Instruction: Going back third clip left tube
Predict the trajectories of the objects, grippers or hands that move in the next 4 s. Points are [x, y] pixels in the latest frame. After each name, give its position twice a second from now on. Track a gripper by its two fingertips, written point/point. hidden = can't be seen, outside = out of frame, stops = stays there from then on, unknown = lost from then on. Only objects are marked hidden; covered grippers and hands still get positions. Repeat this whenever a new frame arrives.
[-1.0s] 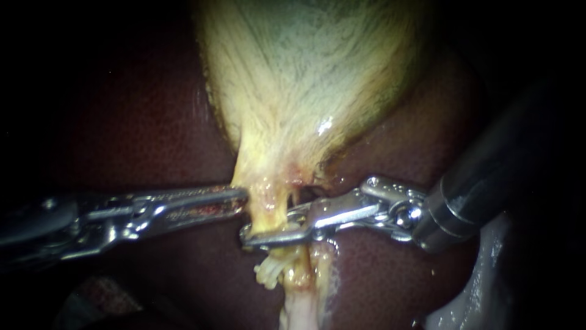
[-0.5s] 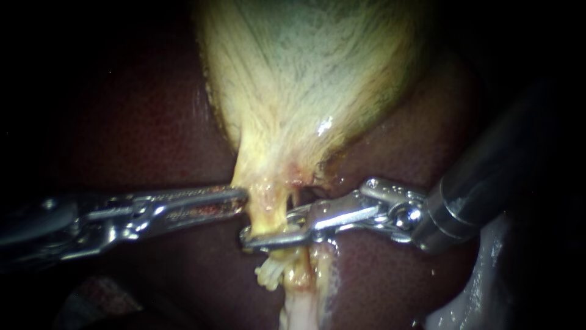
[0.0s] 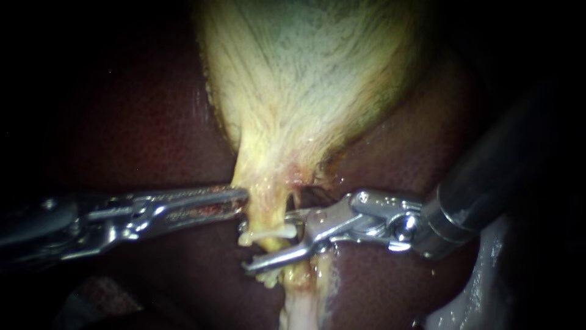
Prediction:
white surgical clip: [268, 235] [267, 227] [266, 229] [262, 232] [271, 228] [271, 229] [275, 228] [290, 225] [292, 225]
left gripper: [248, 192]/[246, 206] [248, 194]/[246, 208] [247, 195]/[245, 208] [248, 196]/[245, 210] [246, 194]/[245, 208] [247, 194]/[245, 207] [252, 192]/[250, 206] [277, 192]/[275, 204] [281, 191]/[278, 204]
right gripper: [242, 225]/[246, 270] [247, 207]/[252, 265] [247, 209]/[249, 267] [246, 215]/[241, 271] [282, 193]/[283, 251] [325, 181]/[330, 239] [353, 181]/[361, 239] [358, 182]/[365, 241] [358, 183]/[365, 241]

